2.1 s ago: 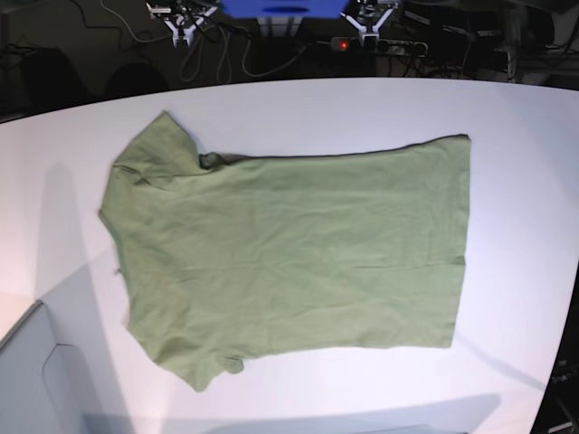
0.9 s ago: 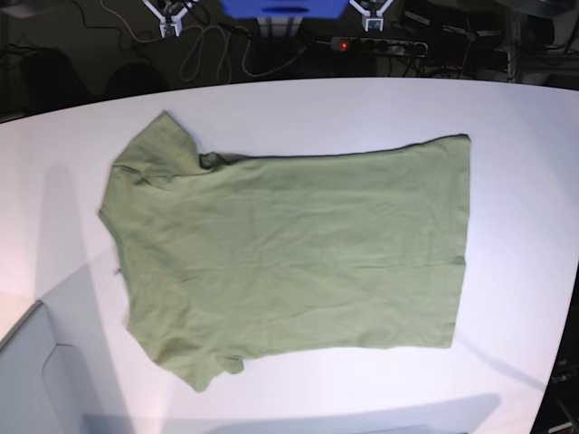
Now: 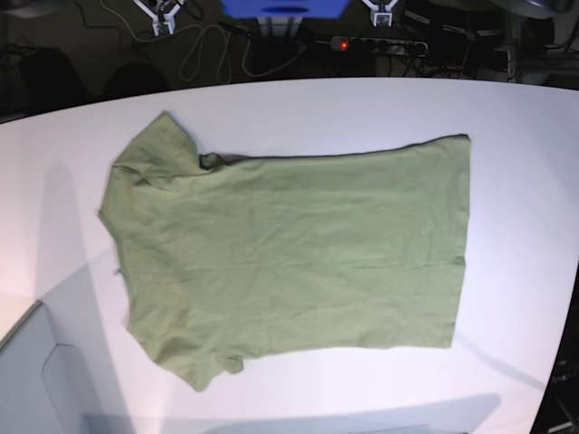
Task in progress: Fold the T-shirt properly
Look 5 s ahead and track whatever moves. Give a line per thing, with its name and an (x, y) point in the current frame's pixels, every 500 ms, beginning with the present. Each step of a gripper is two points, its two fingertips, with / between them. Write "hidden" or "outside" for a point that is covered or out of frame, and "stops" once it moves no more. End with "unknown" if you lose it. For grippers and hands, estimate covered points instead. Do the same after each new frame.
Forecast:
green T-shirt: (285, 253) (285, 253) (285, 253) (285, 253) (285, 253) (285, 253) (285, 253) (285, 253) (285, 253) (285, 252) (287, 237)
robot's left gripper: outside outside (459, 28)/(459, 28) (522, 84)/(497, 89) (527, 128)/(508, 139) (492, 130)/(474, 141) (474, 134)/(471, 135) (473, 135)/(472, 135) (473, 134)/(472, 135) (473, 133)/(472, 134) (483, 120)/(482, 121)
robot's right gripper: (168, 3)/(168, 3) (153, 5)/(153, 5) (134, 27)/(133, 27) (147, 79)/(128, 84) (151, 89)/(124, 97) (151, 89)/(124, 97) (150, 101)/(124, 109) (159, 124)/(126, 134) (180, 125)/(148, 134) (166, 127)/(152, 132) (144, 114)/(142, 115)

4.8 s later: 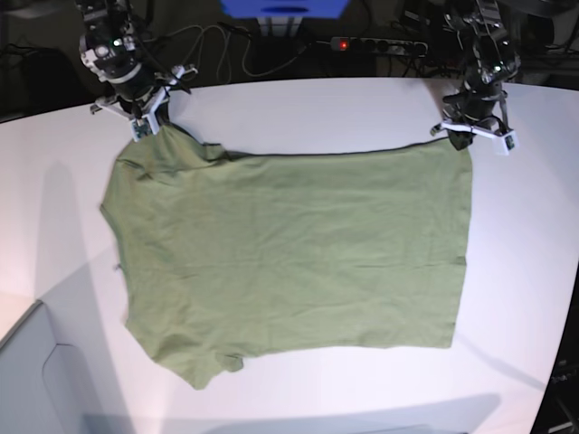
green T-shirt: (285, 251) (289, 224) (291, 214) (293, 228) (293, 233) stops
robot's left gripper: (473, 132)/(472, 133) (495, 113)/(494, 114) (500, 114)/(499, 114) (501, 154)/(500, 155) (493, 169)/(492, 169) (495, 180)/(494, 180) (496, 184)/(495, 185) (498, 188)/(497, 188) (501, 202)/(500, 202) (509, 193)/(490, 206) (513, 157)/(496, 172)
robot's right gripper: (157, 124)/(156, 124) (129, 116)/(127, 117) (129, 123)/(127, 124) (135, 182)/(134, 182) (149, 210)/(148, 210) (158, 232)/(156, 232) (157, 228)/(156, 229) (157, 221)/(155, 221) (156, 221)/(154, 222) (174, 213)/(133, 225) (158, 207)/(116, 216)

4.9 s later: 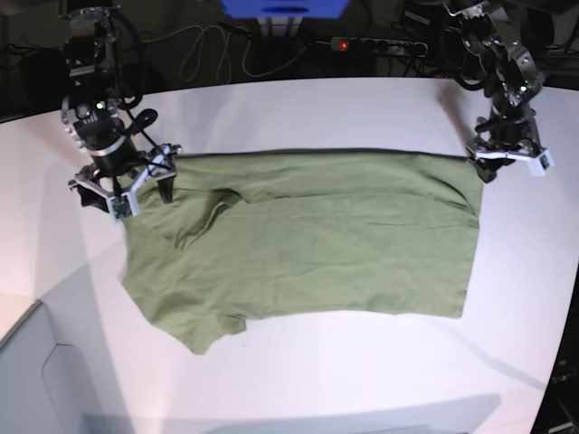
green T-shirt: (292, 237) (292, 237) (292, 237) (287, 234) (276, 206) (278, 189) (279, 179) stops
robot's left gripper: (516, 158)/(499, 173) (507, 161)/(492, 175) (498, 166)/(497, 167) (496, 162)/(496, 163) (485, 125)/(484, 126) (496, 102)/(495, 103) (495, 98)/(494, 98) (527, 119)/(515, 129) (535, 234)/(522, 245) (482, 259)/(462, 268) (477, 252)/(467, 256)
robot's right gripper: (156, 209)/(115, 218) (144, 195)/(103, 203) (122, 183)/(83, 186) (101, 175)/(99, 175) (89, 152)/(87, 152) (91, 129)/(89, 129) (96, 122)/(85, 124) (87, 160)/(44, 164) (87, 184)/(45, 187) (86, 187)/(43, 190) (83, 195)/(40, 197)

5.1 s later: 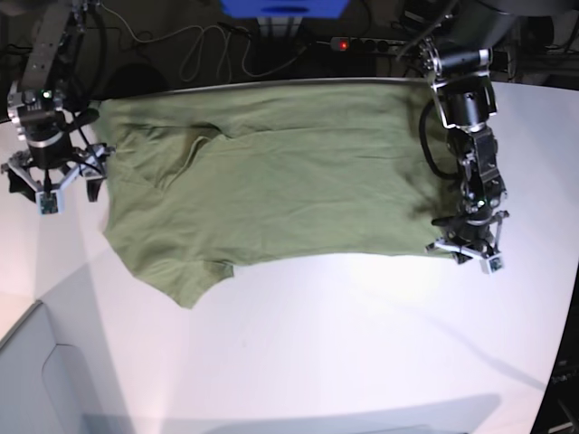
robot's left gripper: (475, 252)/(471, 254) (472, 252)/(471, 252) (468, 249)/(467, 249) (468, 248)/(467, 249) (470, 242)/(469, 243) (475, 244)/(474, 245) (475, 244)/(474, 244) (475, 244)/(473, 244) (475, 244)/(473, 244) (479, 242)/(478, 243) (479, 228)/(478, 228)
robot's right gripper: (82, 204)/(39, 205) (132, 283)/(92, 285) (170, 291)/(134, 295) (161, 290)/(160, 290) (132, 307)/(131, 307) (135, 293)/(131, 294) (175, 305)/(144, 309) (178, 301)/(148, 304) (160, 313)/(159, 313) (137, 292)/(136, 293) (133, 272)/(131, 272)

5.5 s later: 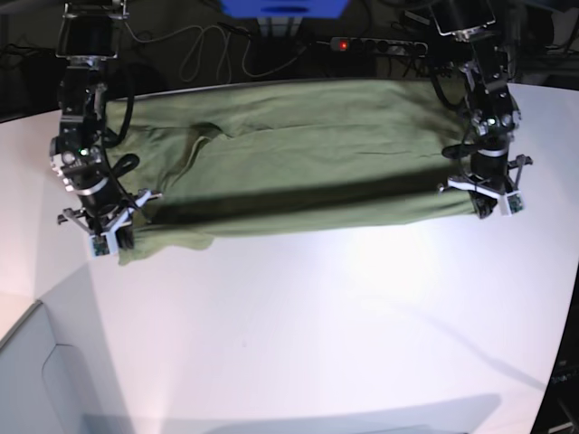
green T-shirt: (282, 161) (280, 151) stops
robot's left gripper: (499, 212)/(498, 213) (494, 203)/(493, 204) (494, 203)/(493, 203) (491, 201)/(490, 201) (486, 187)/(485, 187) (494, 187)/(493, 187) (488, 174)/(487, 174) (484, 165)/(483, 166) (489, 174)/(488, 174) (489, 168)/(484, 170) (499, 157)/(479, 164)
robot's right gripper: (120, 251)/(119, 251) (129, 226)/(128, 226) (137, 206)/(136, 207) (138, 198)/(137, 199) (134, 199)/(133, 200) (135, 197)/(134, 197) (134, 197)/(133, 197) (134, 197)/(133, 197) (133, 202)/(132, 202) (139, 199)/(117, 203) (140, 216)/(105, 223)

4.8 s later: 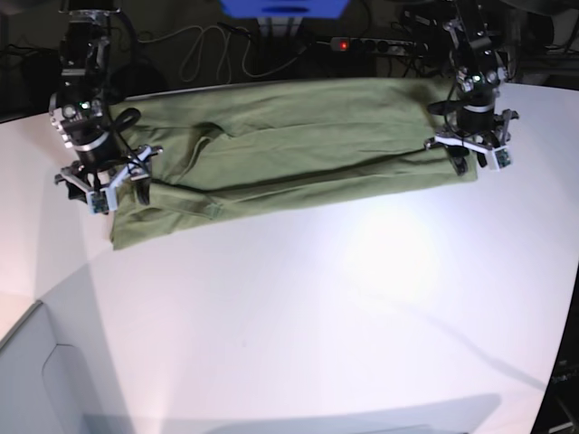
robot's left gripper: (496, 162)/(477, 170) (505, 163)/(485, 170) (514, 159)/(494, 167) (514, 159)/(494, 166) (515, 160)/(495, 168) (515, 160)/(495, 168) (515, 160)/(495, 168) (514, 159)/(494, 167) (514, 156)/(494, 164) (516, 154)/(496, 162) (517, 159)/(496, 167)
robot's right gripper: (137, 209)/(103, 215) (146, 211)/(113, 221) (136, 205)/(128, 207) (134, 196)/(132, 196) (131, 182)/(129, 182) (123, 173)/(121, 174) (187, 204)/(159, 220) (220, 204)/(196, 223) (210, 202)/(209, 202) (220, 162)/(214, 167) (197, 171)/(172, 190)

